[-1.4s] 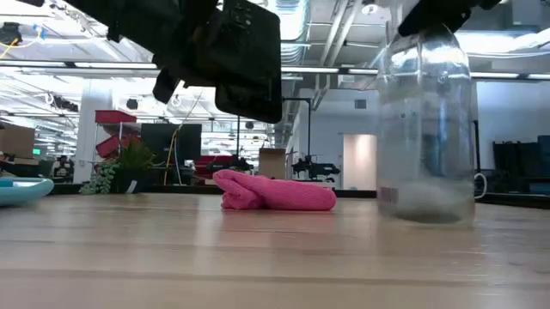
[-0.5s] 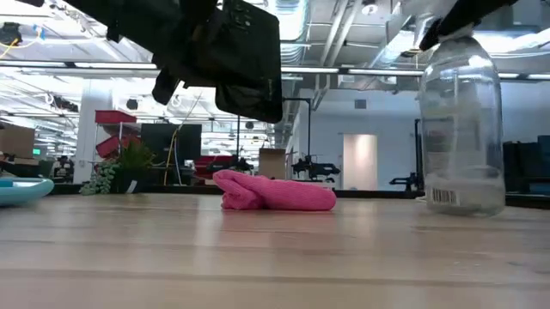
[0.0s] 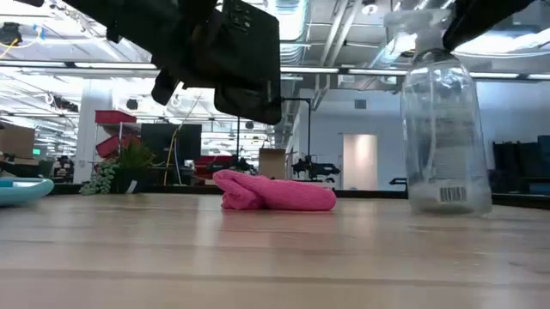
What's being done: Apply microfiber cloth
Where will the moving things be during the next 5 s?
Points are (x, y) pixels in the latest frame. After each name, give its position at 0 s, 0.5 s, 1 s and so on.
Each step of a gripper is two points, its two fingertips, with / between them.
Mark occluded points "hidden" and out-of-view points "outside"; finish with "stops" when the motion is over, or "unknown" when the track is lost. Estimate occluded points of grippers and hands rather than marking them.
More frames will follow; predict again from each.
pink microfiber cloth: (272, 192) (274, 195) (276, 197) (278, 199) (266, 201) (257, 202) (251, 201) (235, 203) (233, 203) (230, 204) (228, 205)
black smartphone: (247, 60) (250, 83) (254, 106) (257, 130) (248, 117) (238, 113) (228, 118) (208, 103) (215, 95) (222, 87) (221, 91)
left gripper: (265, 84)/(259, 87) (267, 112)/(260, 113) (269, 140)/(261, 139) (271, 167)/(262, 165) (264, 159)/(254, 158) (257, 156)/(246, 155) (246, 158)/(236, 157) (221, 138)/(214, 139) (228, 127)/(220, 129) (235, 117)/(227, 119) (235, 123)/(226, 125)
right gripper: (448, 47)/(446, 37) outside outside outside outside outside (311, 102)/(313, 97) (271, 179)/(264, 172) (305, 175)/(291, 168) (339, 172)/(318, 163) (327, 136)/(312, 130)

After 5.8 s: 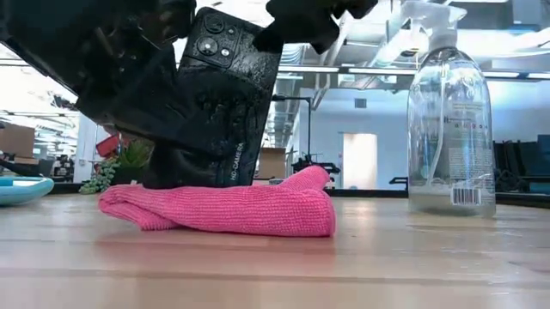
pink microfiber cloth: (225, 207) (224, 207) (222, 208) (223, 208) (226, 209) (232, 210) (251, 209) (258, 209) (258, 209) (260, 209) (249, 211)
black smartphone: (214, 108) (225, 111) (237, 113) (235, 120) (224, 130) (221, 134) (249, 113) (261, 115) (261, 131) (275, 142) (273, 147)
left gripper: (225, 153)/(217, 151) (221, 138)/(214, 139) (217, 123)/(210, 126) (206, 105)/(199, 107) (191, 85)/(182, 84) (180, 64)/(171, 59) (184, 39)/(181, 26) (186, 28)/(186, 12) (188, 27)/(188, 11) (189, 26)/(189, 10) (183, 52)/(185, 38)
right gripper: (258, 44)/(268, 46) (272, 56)/(280, 59) (286, 69)/(292, 72) (293, 86)/(299, 88) (296, 108)/(301, 107) (299, 123)/(305, 121) (310, 115)/(316, 117) (312, 123)/(318, 124) (308, 140)/(314, 139) (318, 151)/(323, 148) (316, 161)/(322, 158)

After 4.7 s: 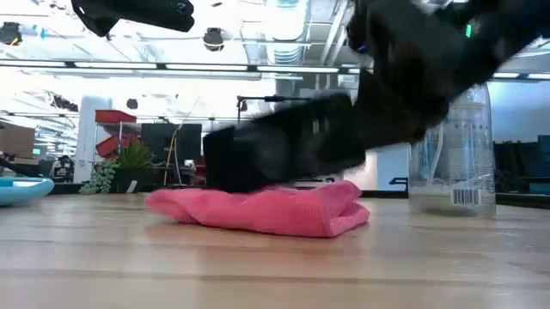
pink microfiber cloth: (261, 209) (240, 212) (220, 214) (203, 215) (204, 212) (202, 214) (199, 216) (198, 213) (198, 213) (201, 209) (222, 163)
black smartphone: (284, 144) (266, 149) (249, 154) (235, 158) (232, 158) (230, 155) (215, 138) (206, 120) (140, 27) (134, 23) (141, 18)
left gripper: (190, 26)/(190, 9) (178, 69)/(181, 57) (166, 112)/(172, 104) (156, 145)/(165, 141) (149, 149)/(166, 143) (157, 151)/(175, 141) (165, 160)/(173, 150) (150, 149)/(158, 142) (132, 56)/(136, 51) (125, 52)/(129, 48) (131, 45)/(135, 41)
right gripper: (325, 154)/(330, 151) (310, 166)/(316, 162) (295, 177)/(302, 173) (284, 186)/(291, 181) (287, 183)/(293, 179) (285, 181)/(292, 177) (277, 165)/(285, 162) (297, 167)/(302, 158) (249, 137)/(254, 150) (180, 187)/(200, 184) (220, 204)/(217, 191)

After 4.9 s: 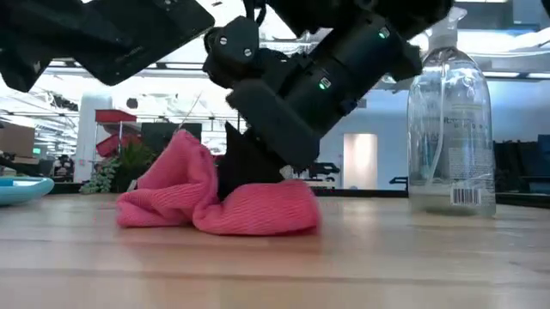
pink microfiber cloth: (212, 196) (261, 34) (264, 2) (256, 3) (258, 10) (261, 17) (251, 14) (225, 3) hidden (273, 2) (238, 1)
black smartphone: (135, 21) (164, 7) (172, 3) (174, 2) hidden hidden hidden hidden (177, 2) (195, 1) hidden
left gripper: (125, 50)/(129, 45) (156, 26)/(159, 22) outside outside outside outside outside outside outside outside outside

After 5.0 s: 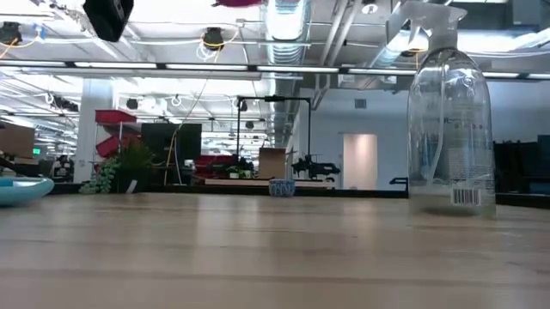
pink microfiber cloth: (238, 1) (239, 1) (258, 1) (270, 2) (244, 5) (247, 11) (265, 2) hidden hidden hidden hidden

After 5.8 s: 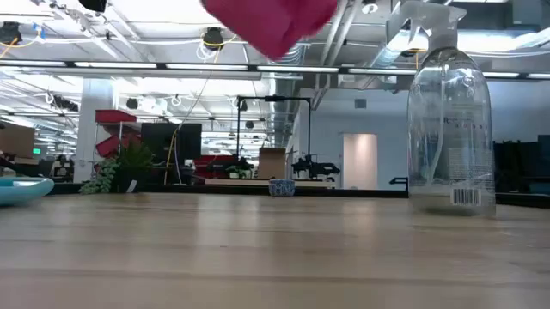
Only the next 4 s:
pink microfiber cloth: (270, 10) (239, 6) hidden hidden hidden hidden (246, 12) (241, 1) hidden

